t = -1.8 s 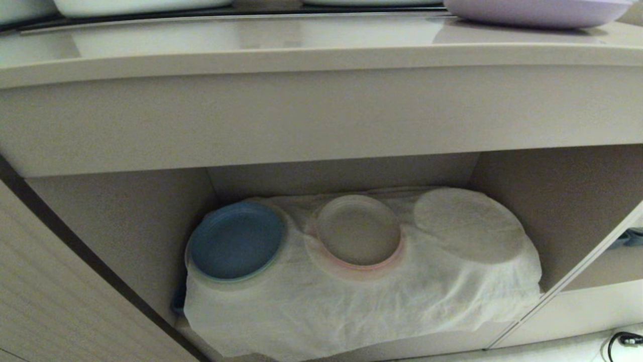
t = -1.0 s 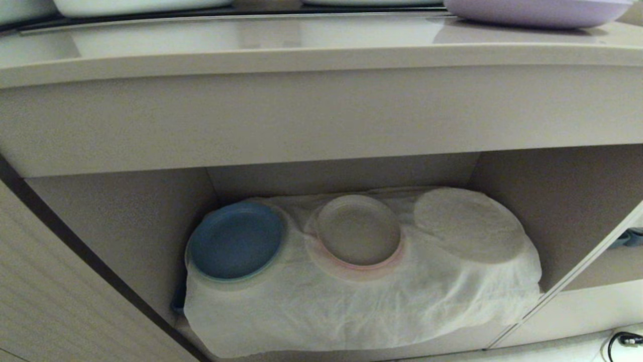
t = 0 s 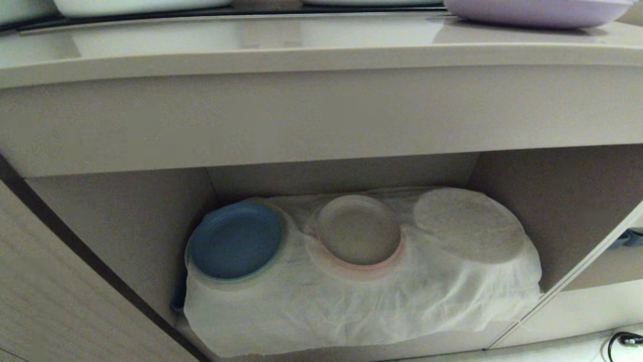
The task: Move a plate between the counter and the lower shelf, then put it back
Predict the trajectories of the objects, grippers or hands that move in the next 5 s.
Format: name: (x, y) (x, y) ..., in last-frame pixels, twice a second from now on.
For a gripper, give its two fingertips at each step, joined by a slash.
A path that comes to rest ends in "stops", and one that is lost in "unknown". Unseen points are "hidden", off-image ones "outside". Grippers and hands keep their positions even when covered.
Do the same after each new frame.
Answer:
purple plate: (539, 2) (539, 2) (539, 2) (539, 2) (539, 2) (539, 2) (539, 2) (539, 2) (539, 2) (520, 2) (488, 1)

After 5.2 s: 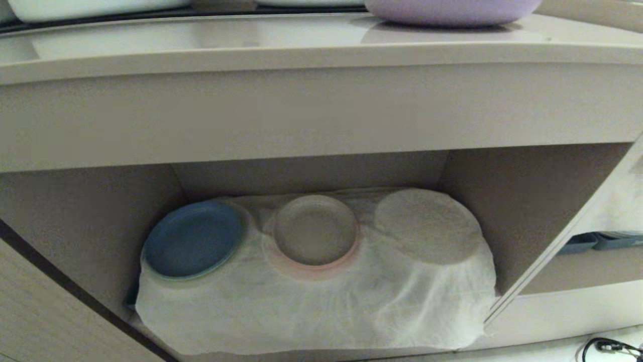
purple plate: (453, 1) (363, 1) (279, 2) (279, 2) (280, 10) (285, 67) (292, 120) (297, 161) (300, 193) (302, 216) (304, 229)

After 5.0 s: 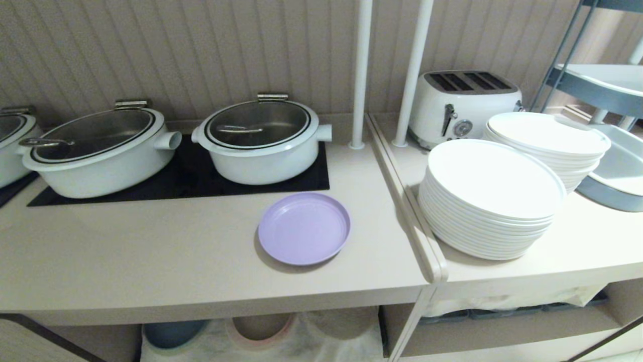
robot's left gripper: outside outside outside outside outside (0, 292)/(2, 292) (102, 270)/(104, 270) (191, 255)/(193, 255) (232, 231)/(233, 231) (252, 228)/(253, 228) (257, 228)/(270, 229)

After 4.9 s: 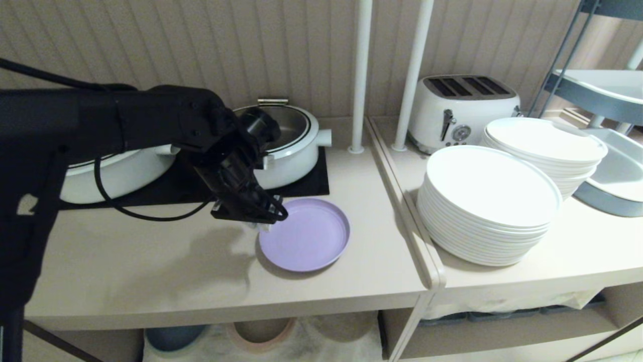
robot's left gripper: (259, 229)/(267, 229) (248, 225)/(281, 228) (240, 225)/(281, 228) (246, 231)/(289, 233) (246, 236)/(290, 237) (243, 239)/(288, 241) (245, 241)/(289, 242) (254, 242)/(281, 242) (264, 242)/(270, 242) (263, 241)/(270, 242) (260, 238)/(262, 238)

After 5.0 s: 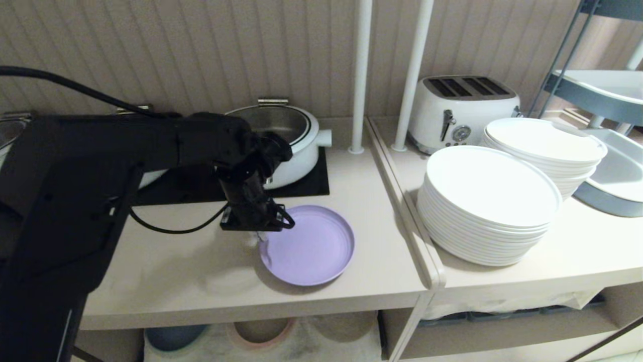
purple plate: (306, 245) (303, 246) (300, 242) (296, 242) (294, 248) (292, 251) (289, 254) (285, 258) (268, 273) (245, 300) (220, 334)
robot's left gripper: (260, 238)/(262, 238) (254, 237)/(256, 237) (252, 233)/(255, 233) (247, 235)/(249, 235) (243, 245)/(245, 244) (239, 249)/(242, 248) (234, 256)/(236, 255) (226, 262)/(229, 261) (204, 274)/(207, 272) (169, 309)/(172, 307) (134, 348)/(137, 347)

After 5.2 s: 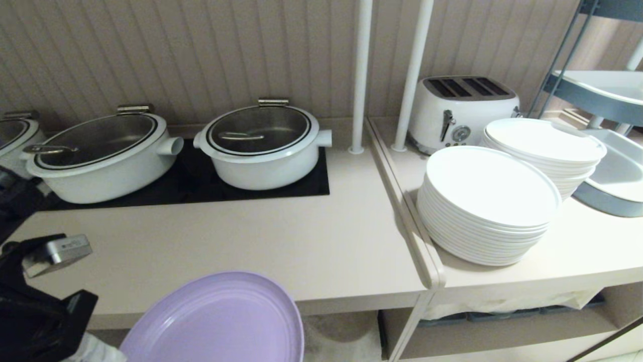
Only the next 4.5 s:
purple plate: (210, 347) (203, 353) (196, 359) (193, 361) stops

